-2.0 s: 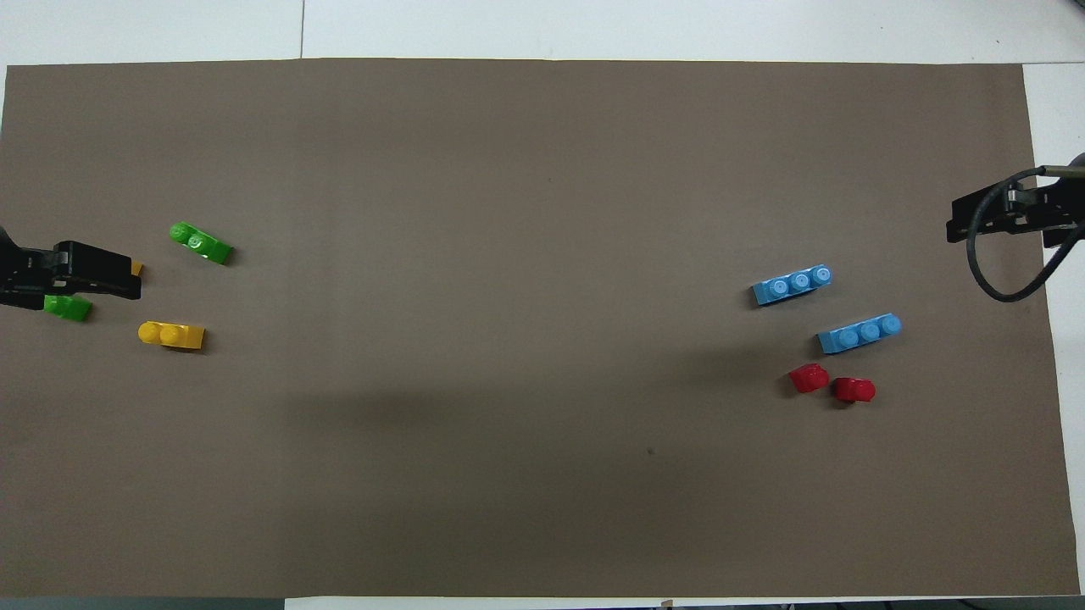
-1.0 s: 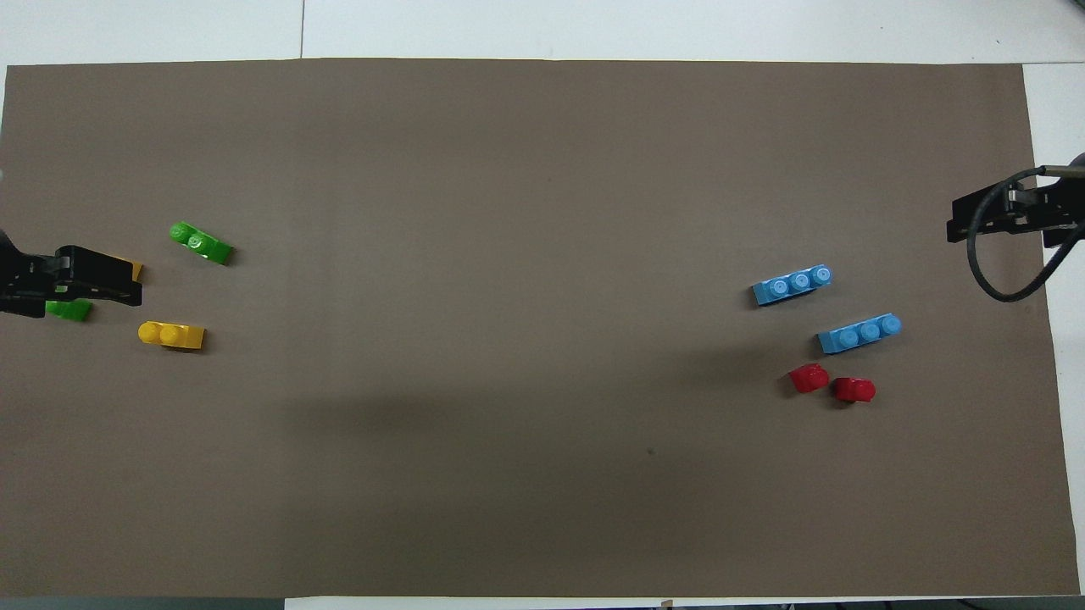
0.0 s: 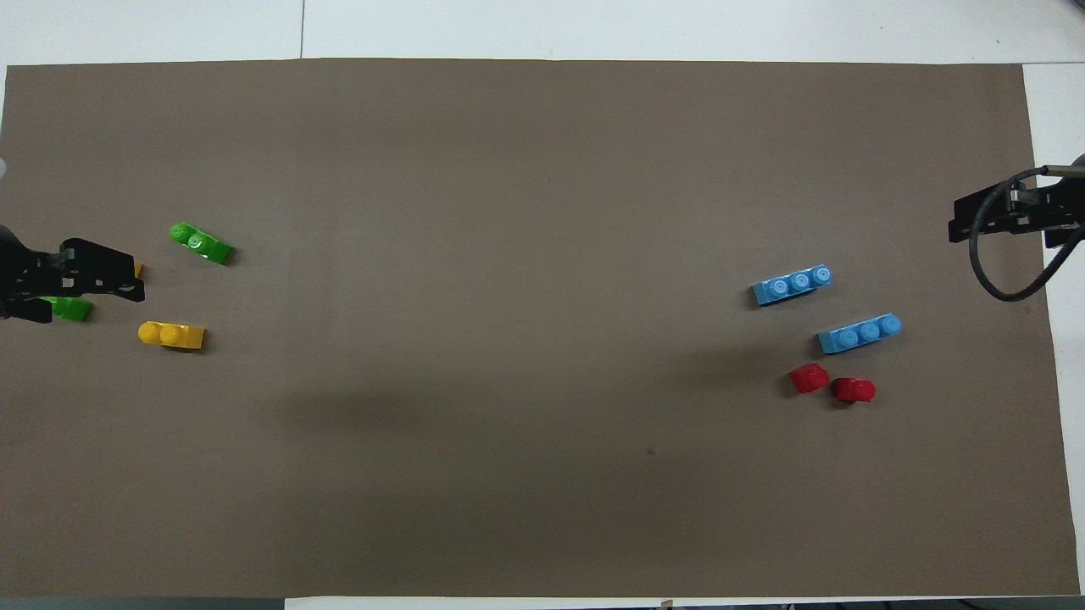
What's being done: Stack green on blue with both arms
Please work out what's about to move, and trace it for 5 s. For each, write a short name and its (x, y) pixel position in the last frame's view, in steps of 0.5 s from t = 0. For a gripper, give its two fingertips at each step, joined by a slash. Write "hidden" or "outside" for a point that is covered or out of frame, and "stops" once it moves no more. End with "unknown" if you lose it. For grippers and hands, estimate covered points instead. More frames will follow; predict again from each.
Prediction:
blue brick: (792, 285) (792, 285) (792, 285) (792, 285) (792, 285) (792, 285) (792, 285) (792, 285) (793, 287) (741, 276) (659, 258)
robot's left gripper: (132, 289)/(45, 310) (151, 277)/(72, 299) (160, 263)/(92, 297) (169, 234)/(120, 284) (172, 225)/(134, 279) (183, 217)/(154, 272) (192, 211)/(168, 265) (195, 216)/(173, 266) (191, 229)/(183, 249) (195, 230)/(186, 249) (198, 239)/(187, 261)
robot's right gripper: (1048, 236)/(957, 231) (1039, 229)/(952, 204) (944, 229)/(905, 162) (867, 249)/(850, 182) (840, 283)/(822, 221) (842, 292)/(821, 233) (836, 300)/(817, 241) (828, 306)/(810, 249) (818, 300)/(806, 262) (804, 259)/(799, 237) (683, 263)/(680, 239)

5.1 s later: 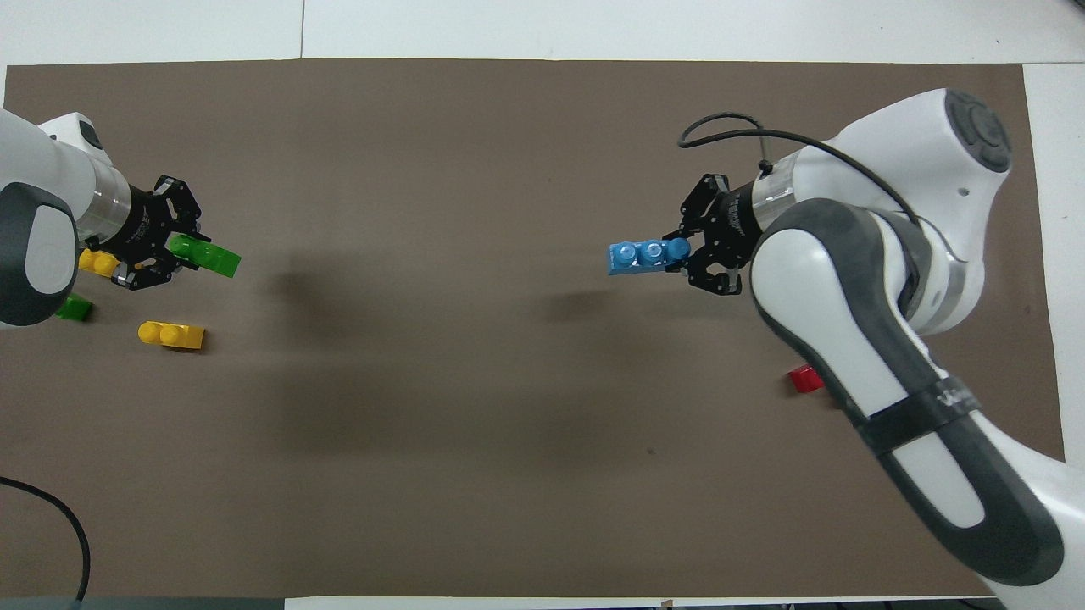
green brick: (203, 254) (282, 266) (342, 277) (367, 282) (381, 284) (417, 299) (457, 316) (476, 319) (487, 322) stops
blue brick: (649, 256) (570, 289) (519, 311) (507, 318) stops
robot's left gripper: (200, 239)/(190, 261) (256, 245)/(251, 271) (340, 266)/(339, 293) (345, 268)/(345, 294) (360, 268)/(361, 294) (411, 293)/(415, 318) (448, 310)/(453, 334) (462, 307)/(467, 330) stops
robot's right gripper: (666, 267)/(663, 243) (575, 294)/(574, 269) (537, 323)/(536, 300) (530, 327)/(529, 305) stops

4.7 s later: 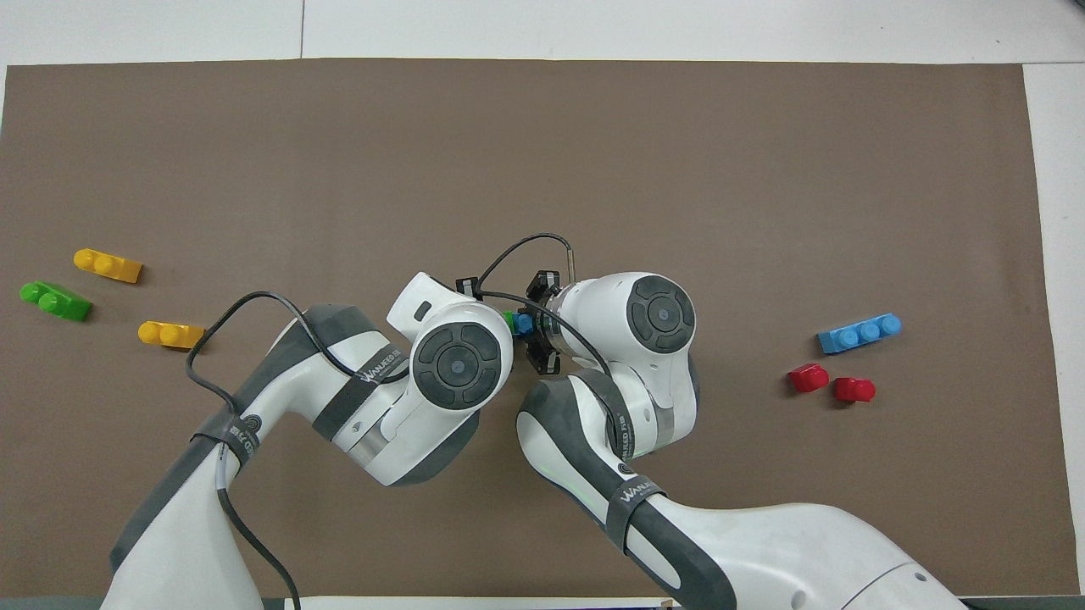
robot's left gripper: (476, 312)/(480, 334) (458, 297)/(464, 340) (412, 263)/(422, 325) (375, 253)/(377, 319) (309, 243)/(291, 309) (246, 241)/(194, 292) (148, 252)/(66, 273) (139, 277)/(51, 292) (145, 279)/(55, 292) (165, 270)/(73, 284) (123, 281)/(25, 296)
robot's right gripper: (523, 334)/(523, 312) (528, 334)/(529, 304) (554, 323)/(557, 269) (676, 280)/(670, 216) (857, 273)/(814, 212) (994, 295)/(916, 262) (1047, 310)/(957, 291) (1046, 299)/(954, 282) (1047, 296)/(954, 280) (1059, 290)/(966, 286) (1059, 289)/(966, 287)

